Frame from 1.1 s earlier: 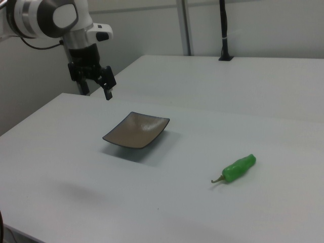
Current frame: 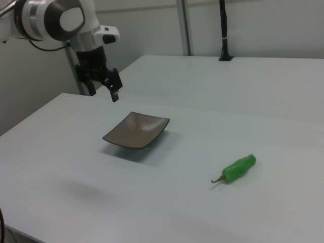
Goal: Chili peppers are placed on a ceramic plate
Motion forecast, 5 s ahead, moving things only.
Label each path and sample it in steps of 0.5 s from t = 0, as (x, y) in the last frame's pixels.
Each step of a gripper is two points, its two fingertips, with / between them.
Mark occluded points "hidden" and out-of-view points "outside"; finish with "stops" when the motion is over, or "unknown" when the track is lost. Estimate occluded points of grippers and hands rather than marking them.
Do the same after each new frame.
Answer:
green chili pepper: (237, 169) (237, 169) (237, 169) (237, 169) (237, 169) (237, 169) (235, 167) (228, 159) (221, 152) (203, 140) (157, 116)
gripper: (115, 100)/(95, 95) (140, 99)/(121, 91) (191, 115)/(172, 104) (228, 146)/(210, 132) (246, 164)/(228, 150) (248, 172)/(230, 158) (246, 178)/(230, 165) (243, 174)/(235, 169) (241, 171)/(233, 166) (211, 142)/(203, 138) (162, 116)/(154, 112)

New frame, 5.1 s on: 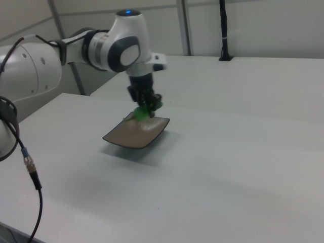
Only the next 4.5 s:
green chili pepper: (146, 110) (139, 113) (137, 120) (138, 127) (139, 130) stops
gripper: (153, 116)/(146, 113) (140, 120)/(134, 116) (141, 126)/(136, 121) (142, 133)/(137, 128) (140, 134)/(135, 128) (142, 136)/(132, 125) (138, 118)/(128, 107) (121, 90)/(110, 80) (110, 92)/(91, 86) (117, 95)/(94, 92)

